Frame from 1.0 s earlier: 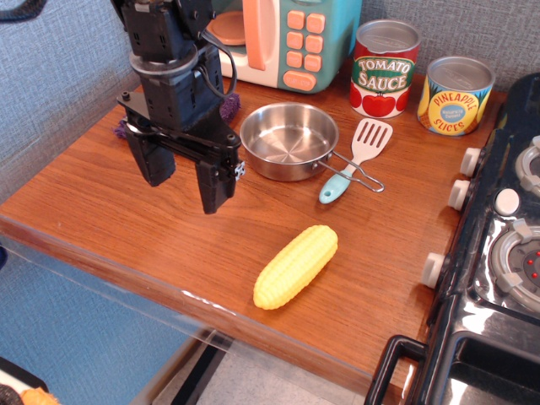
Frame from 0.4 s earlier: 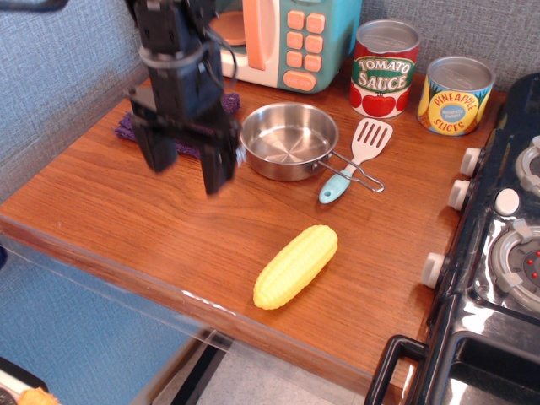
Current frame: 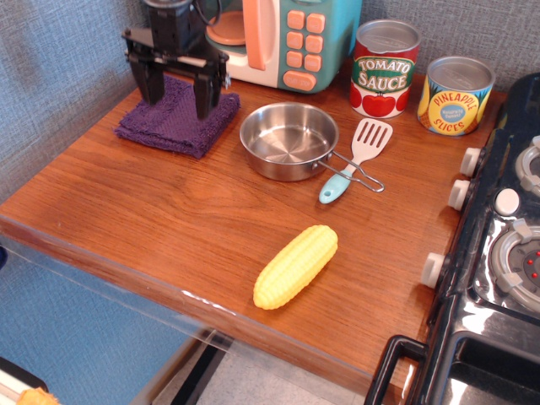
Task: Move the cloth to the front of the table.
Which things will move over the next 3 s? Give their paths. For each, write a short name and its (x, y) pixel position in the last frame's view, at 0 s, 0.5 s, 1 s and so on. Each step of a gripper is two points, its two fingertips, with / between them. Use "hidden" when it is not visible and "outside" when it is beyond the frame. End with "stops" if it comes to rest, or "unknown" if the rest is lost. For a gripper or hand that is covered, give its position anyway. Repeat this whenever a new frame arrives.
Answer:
purple cloth: (178, 116) (178, 116) (178, 116) (159, 159) (130, 219) stops
black robot gripper: (154, 102)/(204, 116) (158, 110)/(205, 123) (161, 114)/(204, 127) (133, 160)/(180, 176) (91, 224)/(145, 245) (88, 175)/(144, 198) (86, 157)/(140, 181)

